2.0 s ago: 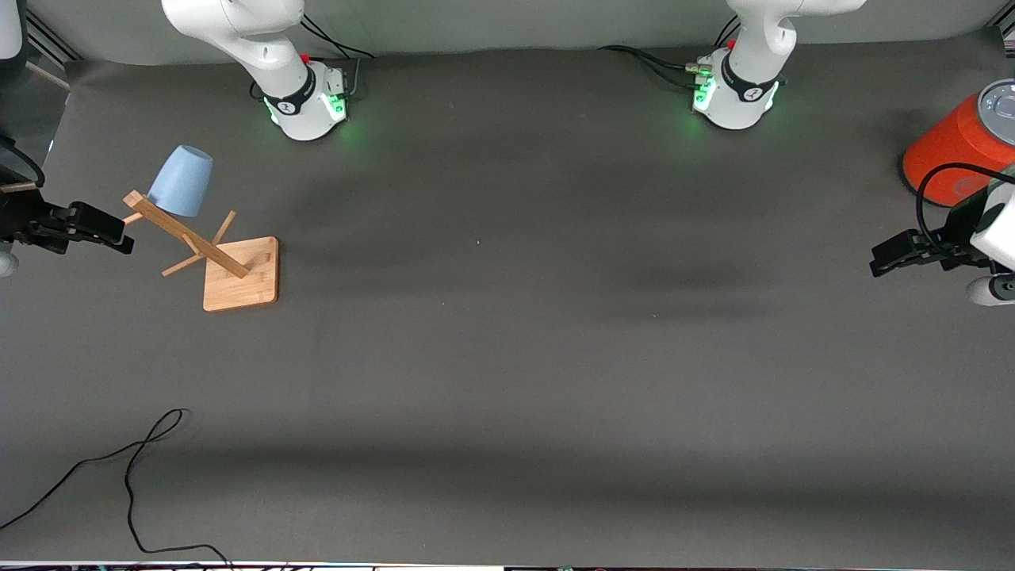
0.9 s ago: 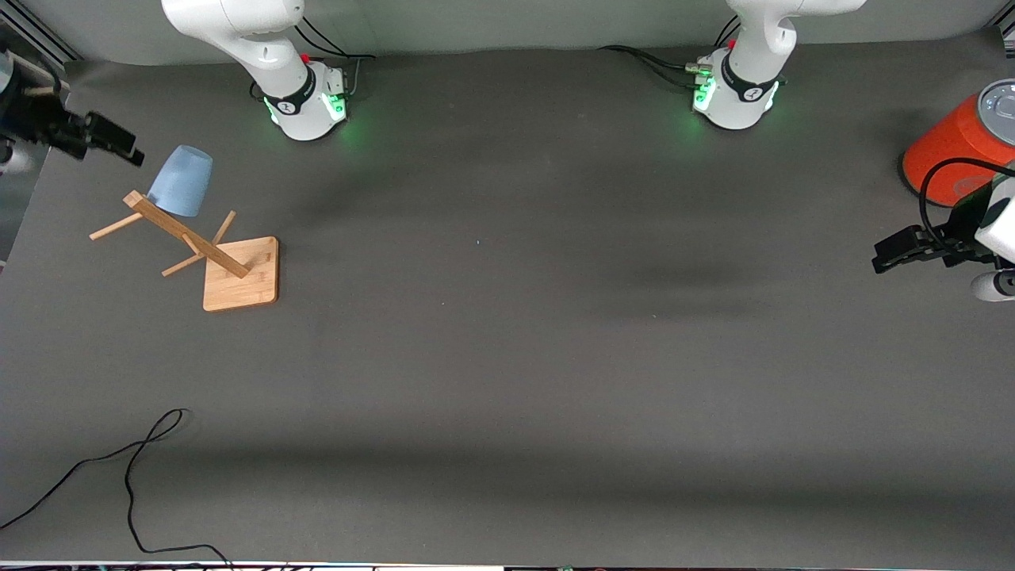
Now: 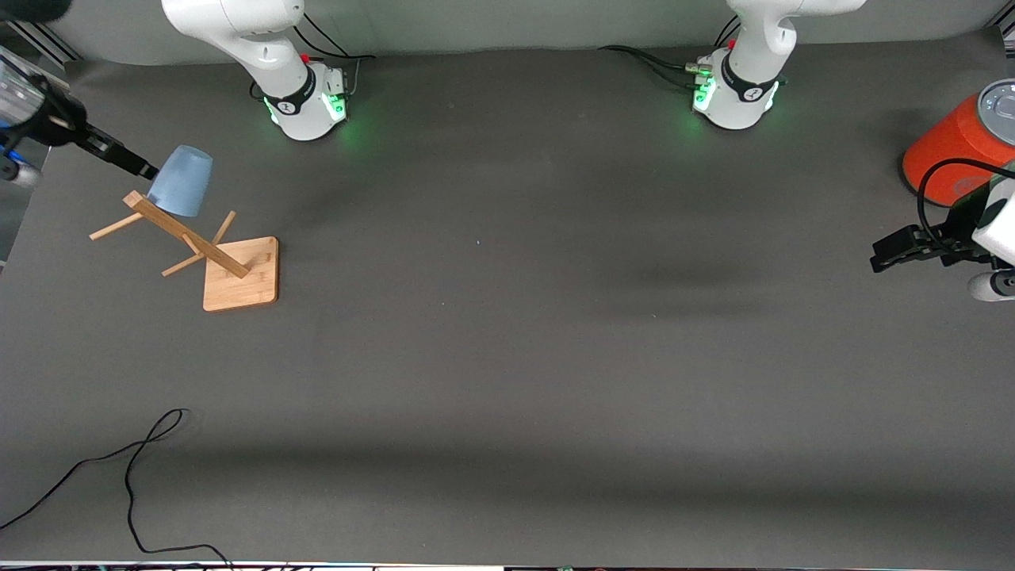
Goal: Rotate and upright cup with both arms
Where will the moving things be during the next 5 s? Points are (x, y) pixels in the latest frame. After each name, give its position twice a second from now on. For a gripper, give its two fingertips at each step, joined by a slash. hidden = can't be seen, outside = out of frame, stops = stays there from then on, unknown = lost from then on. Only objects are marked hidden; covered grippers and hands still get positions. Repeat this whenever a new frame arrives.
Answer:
light blue cup: (181, 181) (181, 181) (182, 181) (184, 176) (227, 154) (292, 123) (368, 149) (448, 197) (527, 245) (555, 266) (555, 272)
robot's right gripper: (114, 150)/(152, 173) (154, 176)/(189, 197) (167, 183)/(199, 203) (170, 183)/(198, 201) (186, 151)/(213, 173) (263, 114)/(287, 141) (390, 151)/(411, 186) (505, 207)/(515, 245) (542, 240)/(546, 273) (542, 253)/(544, 284) (542, 252)/(544, 290)

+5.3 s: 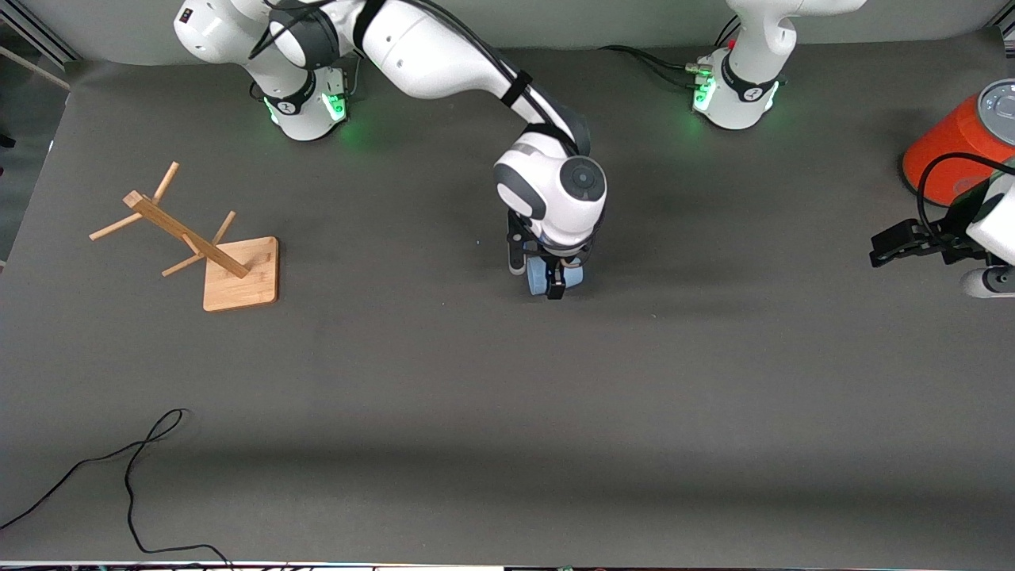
light blue cup: (555, 276) (555, 276) (555, 276) (555, 276) hidden (552, 255) (552, 254) (553, 254) (555, 255) (579, 261) hidden
robot's left gripper: (876, 261)/(943, 258) (856, 264)/(922, 264) (802, 270)/(866, 267) (643, 298)/(703, 289) (502, 310)/(551, 300) (504, 298)/(547, 292) (523, 266)/(557, 268) (527, 260)/(554, 264) (551, 267)/(555, 268) (582, 273)/(584, 274) (631, 267)/(636, 266)
robot's right gripper: (546, 254)/(549, 292) (535, 208)/(538, 253) (388, 194)/(412, 246) (198, 203)/(241, 243) (99, 224)/(151, 239) (63, 245)/(121, 246) stops

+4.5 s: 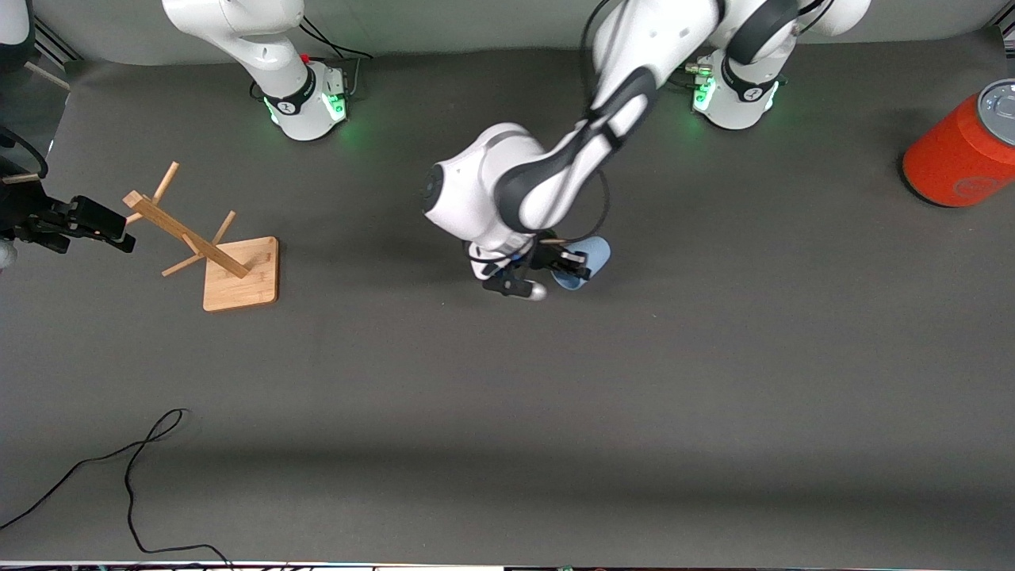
light blue cup: (580, 262) hidden hidden (597, 302) (582, 316) (577, 309) (571, 303) stops
robot's left gripper: (583, 274)/(586, 274) (633, 267)/(638, 266) (642, 285)/(646, 284) (620, 306)/(624, 304) (596, 312)/(599, 310) (587, 307)/(590, 305) (581, 316)/(600, 306) (632, 325)/(681, 299) (780, 320)/(840, 301) (891, 264)/(957, 254) (897, 247)/(965, 237)

